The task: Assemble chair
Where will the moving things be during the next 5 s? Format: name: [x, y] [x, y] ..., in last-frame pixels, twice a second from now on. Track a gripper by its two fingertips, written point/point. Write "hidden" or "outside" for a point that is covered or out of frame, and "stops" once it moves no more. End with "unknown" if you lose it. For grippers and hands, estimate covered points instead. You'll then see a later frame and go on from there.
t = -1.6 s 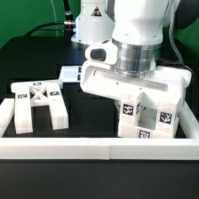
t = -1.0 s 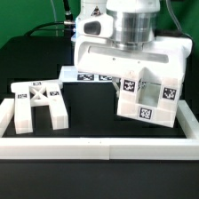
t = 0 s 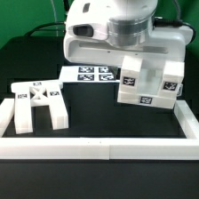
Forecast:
white chair seat with legs: [149, 81] [142, 78] [137, 75] [138, 76] [135, 77] [133, 79] [131, 83] [130, 90] [131, 94] stops
gripper: [121, 78]/[123, 79] [112, 77]/[114, 77] [109, 73]/[110, 73] [110, 78]/[112, 78] [109, 77]/[111, 77] [107, 77]/[109, 77] [106, 83]/[107, 83] [100, 84]/[112, 85] [91, 83]/[120, 85] [85, 83]/[115, 84] [78, 91]/[110, 91]

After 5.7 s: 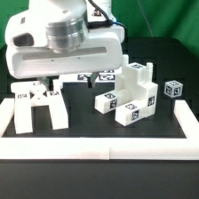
white cross-braced chair back: [39, 103] [39, 103] [39, 103] [39, 103] [39, 103] [39, 103] [39, 103] [41, 103] [42, 102] [43, 93] [45, 78]
gripper: [54, 89]/[87, 86] [51, 92]/[84, 88] [42, 96]/[75, 92] [41, 102]/[74, 97] [41, 105]/[72, 99] [39, 112]/[70, 107] [41, 116]/[71, 110] [45, 117]/[75, 111] [53, 115]/[66, 113] [53, 107]/[66, 104] [58, 83]/[72, 81]

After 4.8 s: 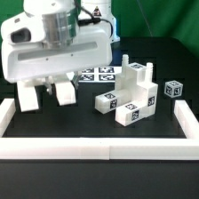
white cross-braced chair back: [44, 81] [46, 73] [58, 62] [74, 52] [90, 45] [104, 31] [118, 35] [130, 38] [142, 41] [143, 44] [144, 47]
gripper: [55, 92]/[70, 89] [58, 85]/[72, 82] [60, 76]/[74, 76] [69, 67]/[81, 69] [75, 58]/[85, 61] [101, 42]/[112, 45] [107, 45]/[118, 49] [129, 49]/[140, 52] [133, 51]/[143, 55] [134, 53]/[144, 57] [133, 56]/[144, 60]

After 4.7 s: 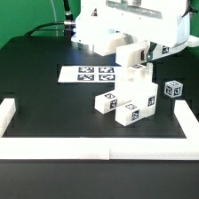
white cross-braced chair back: [144, 45] [144, 48] [144, 51] [144, 54] [143, 60] [143, 63] [143, 64] [141, 71] stops
gripper: [134, 55]/[144, 59] [133, 58]/[144, 62] [135, 61]/[146, 65] [135, 63]/[146, 67] [134, 67]/[145, 72] [134, 71]/[145, 76] [134, 72]/[144, 76] [132, 79]/[143, 83] [132, 82]/[143, 87] [132, 83]/[143, 87] [126, 80]/[151, 90]

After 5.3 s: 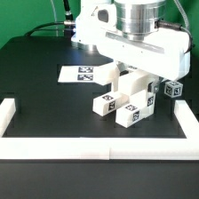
white chair seat with legs: [130, 95] [130, 95] [130, 95] [130, 95] [130, 95] [130, 95] [130, 95] [129, 95] [125, 99] [117, 104] [110, 108]
white cross-braced chair back: [141, 72] [141, 72] [141, 72] [141, 72] [141, 72] [141, 72] [141, 72] [140, 72] [135, 74] [126, 78] [119, 81]
gripper: [126, 80]/[151, 90] [126, 62]/[153, 70] [136, 44]/[164, 51] [141, 44]/[168, 50] [154, 45]/[180, 51] [166, 42]/[192, 47] [171, 52]/[195, 58] [164, 59]/[188, 66] [155, 60]/[179, 67] [144, 63]/[169, 69] [139, 65]/[165, 72]

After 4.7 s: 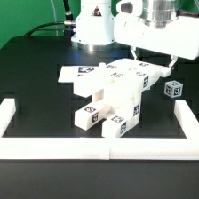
white chair seat with legs: [113, 105] [108, 109] stops
white cross-braced chair back: [122, 80] [117, 82] stops
small tagged cube nut: [174, 89] [174, 89] [174, 89] [174, 89] [174, 89] [174, 89] [174, 89] [174, 89] [174, 89] [168, 73] [164, 62]
gripper: [142, 64]/[167, 70] [137, 66]/[163, 72] [135, 67]/[161, 73] [149, 63]/[174, 70] [149, 64]/[174, 71] [157, 70]/[179, 80] [160, 77]/[182, 87] [161, 83]/[180, 92] [168, 86]/[177, 90] [164, 78]/[174, 82] [152, 53]/[164, 56]

